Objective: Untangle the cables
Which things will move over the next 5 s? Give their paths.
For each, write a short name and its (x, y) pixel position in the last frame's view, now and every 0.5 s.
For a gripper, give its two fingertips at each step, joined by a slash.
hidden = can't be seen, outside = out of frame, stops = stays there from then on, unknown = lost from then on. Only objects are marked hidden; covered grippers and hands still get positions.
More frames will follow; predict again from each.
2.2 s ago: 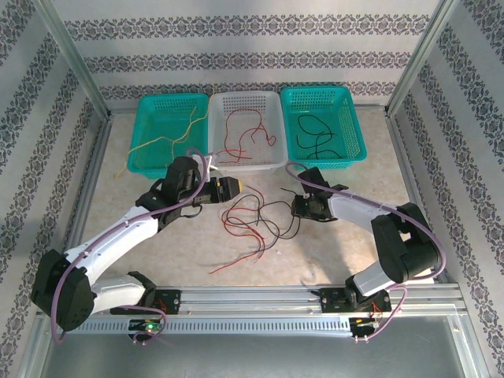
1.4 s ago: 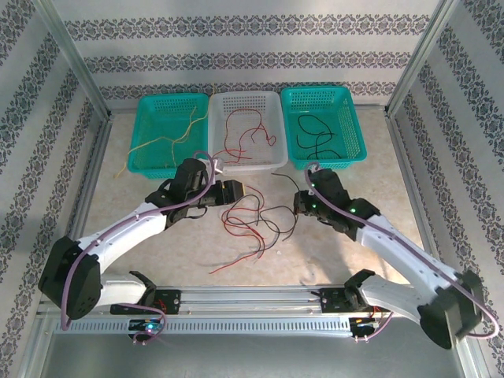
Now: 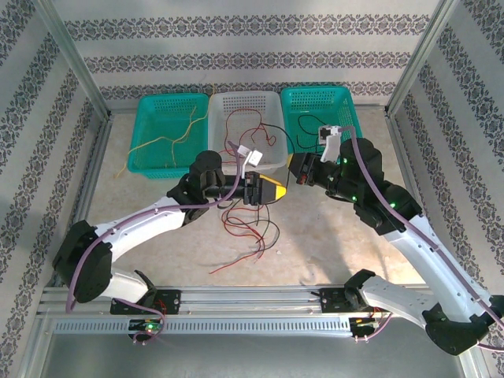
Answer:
black cable: (276, 177) (274, 171) (262, 169) (261, 164) (265, 160) (268, 157) (268, 155) (288, 140) (323, 114) (335, 90) (318, 136)
robot's left gripper: (281, 186)/(285, 191) (287, 194)/(287, 195) (279, 169)/(279, 169) (278, 153)/(278, 153) (281, 147)/(281, 147) (282, 148)/(282, 149) (266, 153)/(267, 153) (260, 159)/(270, 161) (234, 168)/(256, 171) (226, 174)/(246, 176) (225, 179)/(246, 180)
robot's right gripper: (288, 158)/(288, 158) (289, 151)/(289, 151) (293, 166)/(307, 170) (283, 186)/(297, 192) (280, 193)/(293, 199) (288, 193)/(288, 193) (303, 175)/(303, 175) (304, 144)/(305, 144) (345, 78)/(346, 78) (362, 43)/(362, 43) (339, 80)/(346, 86)

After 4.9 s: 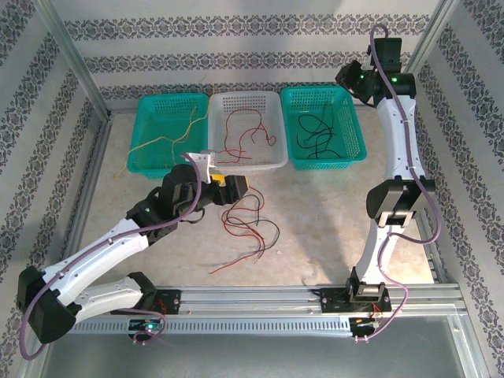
robot's left gripper: (225, 177)/(246, 179) (228, 184)/(249, 185) (229, 193)/(247, 194) (226, 209)/(241, 209) (223, 212)/(236, 212) (217, 218)/(228, 217) (222, 224)/(233, 222) (221, 222)/(232, 220) (213, 215)/(224, 213) (209, 216)/(219, 214) (206, 213)/(216, 210)
robot's right gripper: (341, 78)/(346, 83) (328, 111)/(339, 119) (278, 206)/(292, 208) (272, 225)/(285, 226) (261, 215)/(271, 215) (268, 218)/(280, 218) (276, 225)/(289, 225) (271, 231)/(283, 232) (266, 216)/(277, 216) (258, 213)/(265, 213) (252, 215)/(264, 214)

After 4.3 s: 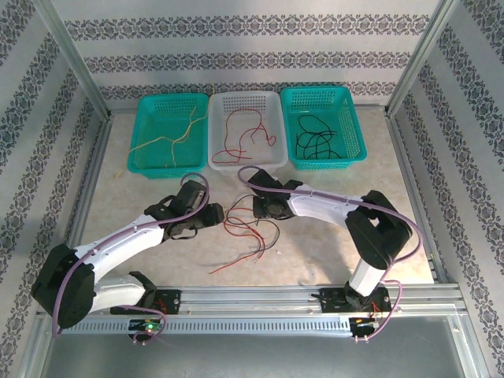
black cable: (254, 221) (254, 221) (254, 221) (254, 221) (254, 221) (254, 221) (254, 221) (254, 221) (254, 221) (254, 216) (260, 195)
red cable: (247, 220) (247, 220) (247, 220) (247, 220) (247, 220) (247, 220) (247, 220) (247, 220) (247, 220) (248, 220) (264, 217)
robot's left gripper: (210, 217)/(221, 214) (207, 215)/(218, 212) (203, 212)/(214, 208) (203, 212)/(213, 208) (201, 215)/(212, 211) (201, 216)/(212, 211) (202, 216)/(212, 212) (202, 216)/(212, 212) (201, 216)/(212, 212) (204, 212)/(214, 207) (224, 186)/(234, 181)
robot's right gripper: (259, 210)/(268, 210) (256, 213)/(262, 213) (258, 217)/(271, 214) (246, 220)/(256, 215) (245, 221)/(253, 215) (245, 220)/(254, 214) (244, 225)/(252, 218) (246, 222)/(256, 215) (255, 216)/(262, 213) (261, 207)/(261, 207) (267, 175)/(267, 175)

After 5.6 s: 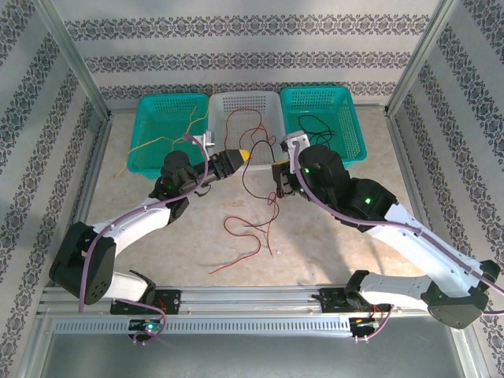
black cable: (262, 183) (266, 177) (266, 175) (264, 177) (262, 157) (256, 135) (236, 118) (230, 109) (235, 110) (241, 110) (246, 132)
red cable: (272, 211) (274, 208) (274, 207) (274, 207) (270, 209) (267, 210) (265, 206) (250, 197) (249, 195) stops
robot's left gripper: (243, 156)/(248, 153) (249, 152)/(254, 153) (253, 153)/(258, 157) (255, 155)/(259, 157) (256, 147)/(256, 147) (244, 123)/(244, 123) (224, 102)/(224, 102) (215, 91)/(215, 91) (221, 92)/(221, 92) (230, 95)/(230, 95) (234, 98)/(234, 98)
robot's right gripper: (275, 166)/(275, 166) (283, 158)/(284, 158) (279, 157)/(279, 157) (275, 159)/(275, 159) (274, 161)/(284, 159) (271, 178)/(287, 177) (264, 192)/(278, 193) (263, 192)/(277, 194) (248, 143)/(265, 138) (227, 140)/(236, 136) (235, 138)/(235, 138)

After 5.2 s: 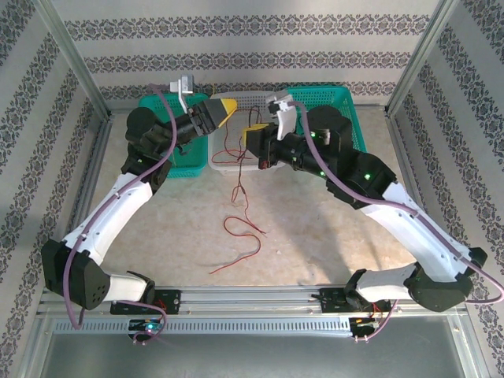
black cable: (248, 143) (280, 130) (277, 131) (275, 130) (270, 131) (269, 131) (269, 132) (267, 132) (264, 132) (277, 130) (312, 122)
red cable: (243, 196) (261, 198) (261, 198) (261, 199) (261, 199) (261, 199) (261, 199) (261, 199) (261, 199) (253, 198) (241, 199)
robot's left gripper: (235, 105)/(235, 103) (248, 151)/(252, 147) (248, 172)/(251, 162) (252, 187)/(253, 173) (260, 184)/(260, 169) (247, 185)/(247, 173) (241, 181)/(249, 179) (249, 185)/(257, 188) (256, 177)/(262, 180) (250, 180)/(250, 180) (229, 189)/(229, 189)
robot's right gripper: (243, 132)/(244, 132) (274, 112)/(274, 112) (272, 110)/(272, 110) (271, 110)/(271, 110) (265, 112)/(266, 112) (264, 113)/(265, 113) (265, 113)/(265, 113) (263, 114)/(264, 114) (260, 113)/(261, 113) (270, 106)/(270, 106) (315, 93)/(315, 93)

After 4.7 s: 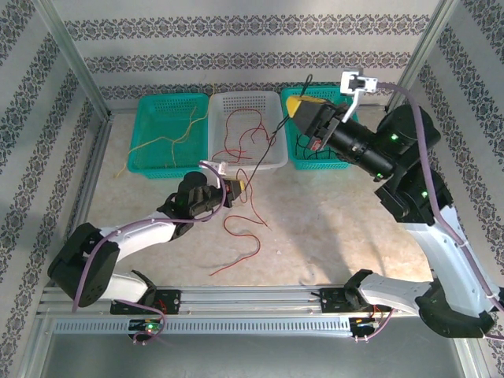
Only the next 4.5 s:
black cable: (282, 130) (320, 121) (333, 117) (330, 121) (322, 134) stops
red cable: (250, 198) (239, 193) (233, 179) (230, 172) (233, 169) (238, 162) (241, 155) (244, 147) (239, 138) (237, 135)
red cable: (240, 243) (240, 243) (238, 242) (239, 241) (241, 240) (242, 238) (244, 238) (245, 237) (247, 248) (250, 255)
robot's left gripper: (242, 182)/(242, 182) (227, 181)/(227, 181) (227, 170)/(227, 170) (224, 162)/(224, 162) (226, 160)/(226, 160) (235, 151)/(235, 151) (241, 139)/(241, 139) (241, 132)/(241, 132) (238, 117)/(238, 117) (232, 113)/(232, 113)
robot's right gripper: (288, 100)/(289, 100) (326, 91)/(326, 91) (350, 75)/(350, 76) (345, 73)/(345, 73) (326, 94)/(337, 100) (280, 146)/(296, 146) (252, 172)/(267, 169) (246, 188)/(258, 188) (261, 211)/(261, 211) (271, 214)/(271, 215)

